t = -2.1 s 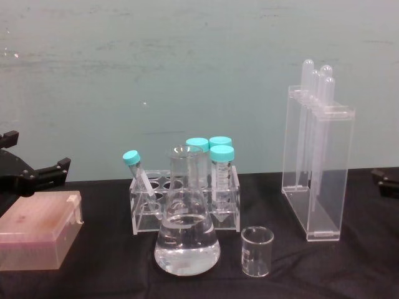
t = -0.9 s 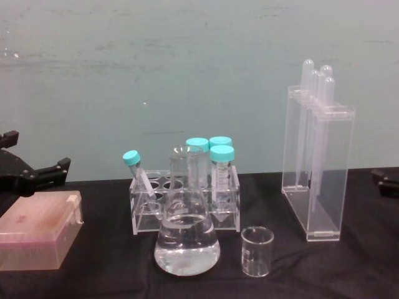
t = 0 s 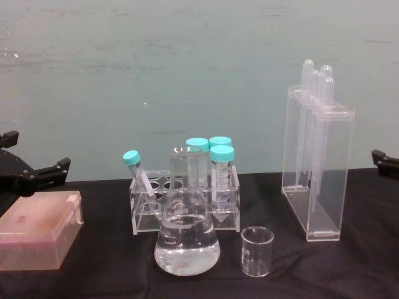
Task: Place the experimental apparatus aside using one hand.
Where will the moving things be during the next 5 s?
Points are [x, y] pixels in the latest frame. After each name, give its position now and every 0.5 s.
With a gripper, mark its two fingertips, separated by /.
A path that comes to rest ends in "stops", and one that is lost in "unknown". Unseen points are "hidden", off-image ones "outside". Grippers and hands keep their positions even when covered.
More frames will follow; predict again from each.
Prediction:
robot's right gripper: [377, 156]/outside [357, 147]/outside [333, 134]/[384, 109] [322, 124]/[375, 100] [313, 114]/[368, 93] [313, 111]/[368, 95] [306, 107]/[362, 95] [300, 110]/[355, 99] [299, 113]/[354, 103] [295, 113]/[350, 103] [293, 111]/[348, 102]

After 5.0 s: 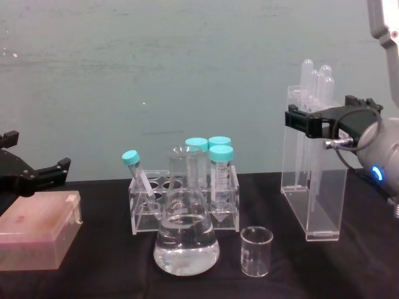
clear acrylic pipette rack with droppers: [317, 156] [317, 156] [316, 155] [315, 155] [315, 155] [315, 155] [314, 155] [313, 155] [315, 152] [317, 149] [329, 145]
robot's right gripper: [293, 111]/[348, 102] [293, 110]/[347, 101] [293, 110]/[347, 100] [293, 110]/[346, 101] [293, 110]/[346, 101] [293, 110]/[347, 101] [299, 108]/[340, 101] [303, 108]/[336, 102] [302, 107]/[335, 101] [304, 102]/[337, 95] [317, 97]/[350, 91]

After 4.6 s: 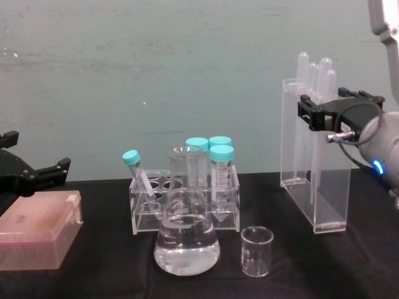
clear acrylic pipette rack with droppers: [318, 148] [332, 144] [348, 141] [366, 140] [385, 138] [394, 139] [396, 139] [397, 140] [398, 142] [398, 144] [398, 146]
robot's right gripper: [306, 101]/[339, 94] [320, 97]/[353, 90] [341, 92]/[374, 86] [362, 91]/[395, 85] [383, 89]/outside outside outside outside outside outside outside

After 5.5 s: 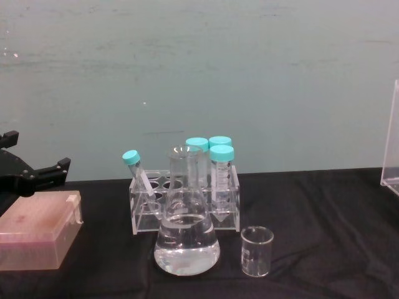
robot's right gripper: outside outside outside outside outside outside outside outside outside [390, 57]/outside [344, 73]/[394, 53]

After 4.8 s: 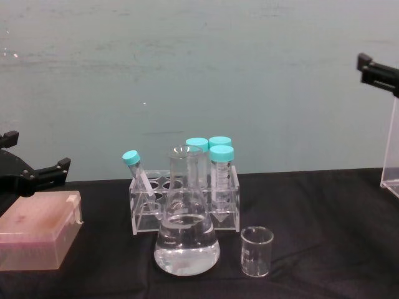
robot's right gripper: [362, 61]/outside [323, 90]/[370, 70] [299, 125]/[341, 106] [285, 157]/[322, 136] [271, 194]/[303, 167] [259, 214]/[289, 185] [244, 223]/[272, 192] [239, 235]/[265, 201] [237, 243]/[263, 208] [234, 249]/[259, 214] [232, 250]/[258, 216]

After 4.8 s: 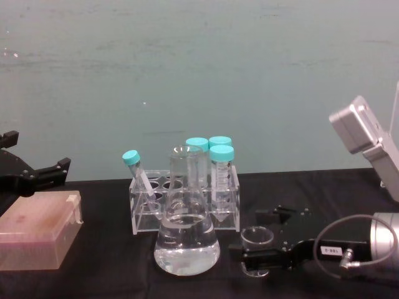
small glass beaker: [257, 252] [257, 252] [257, 252] [257, 252] [257, 252] [257, 252] [258, 250] [259, 247] [265, 239] [285, 210] [304, 188]
robot's right gripper: [232, 250]/[258, 216] [232, 251]/[257, 218] [231, 253]/[257, 219] [231, 251]/[257, 218] [231, 250]/[257, 217] [231, 250]/[257, 217] [233, 246]/[253, 221] [237, 241]/[250, 225] [242, 233]/[255, 217] [265, 200]/[281, 187] [283, 174]/[301, 163]

